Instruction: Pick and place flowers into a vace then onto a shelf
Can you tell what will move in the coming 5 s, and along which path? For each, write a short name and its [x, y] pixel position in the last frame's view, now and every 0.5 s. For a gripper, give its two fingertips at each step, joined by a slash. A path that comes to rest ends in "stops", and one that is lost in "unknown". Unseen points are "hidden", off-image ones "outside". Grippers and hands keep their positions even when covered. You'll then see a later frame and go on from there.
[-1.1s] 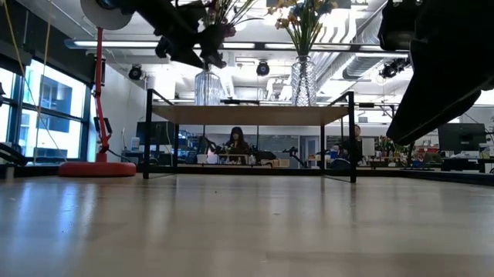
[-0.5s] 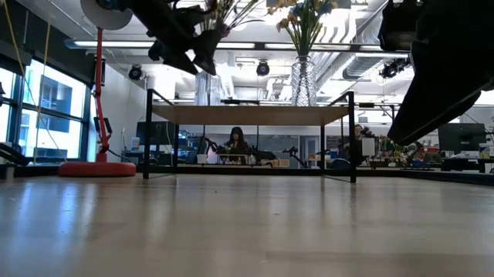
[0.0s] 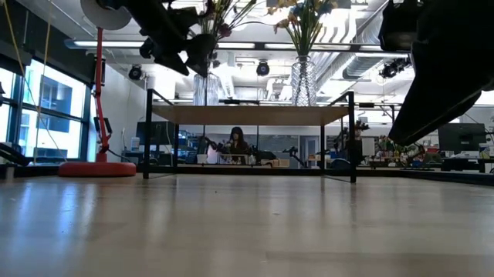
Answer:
robot's left gripper: [189, 72]/[209, 74] [182, 68]/[201, 62] [167, 42]/[173, 12] [143, 46]/[143, 2] outside outside outside outside [109, 1]/outside [129, 25]/outside [132, 43]/[110, 13]
robot's right gripper: [391, 136]/[397, 144] [395, 139]/[400, 145] [393, 136]/[398, 145] [365, 103]/[377, 133] outside outside outside outside outside outside/[374, 33] [421, 8]/[382, 51]

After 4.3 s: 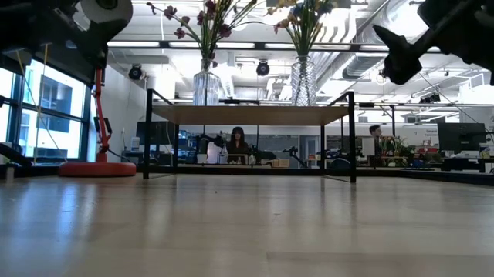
robot's left gripper: [128, 24]/outside [132, 36]/[109, 4] [133, 60]/[116, 35] [128, 85]/[111, 65] [129, 77]/[115, 57] [130, 87]/[121, 70] stops
robot's right gripper: outside/[370, 22] outside/[382, 40] [411, 37]/[383, 77] [405, 58]/[383, 94] [404, 46]/[382, 82] stops

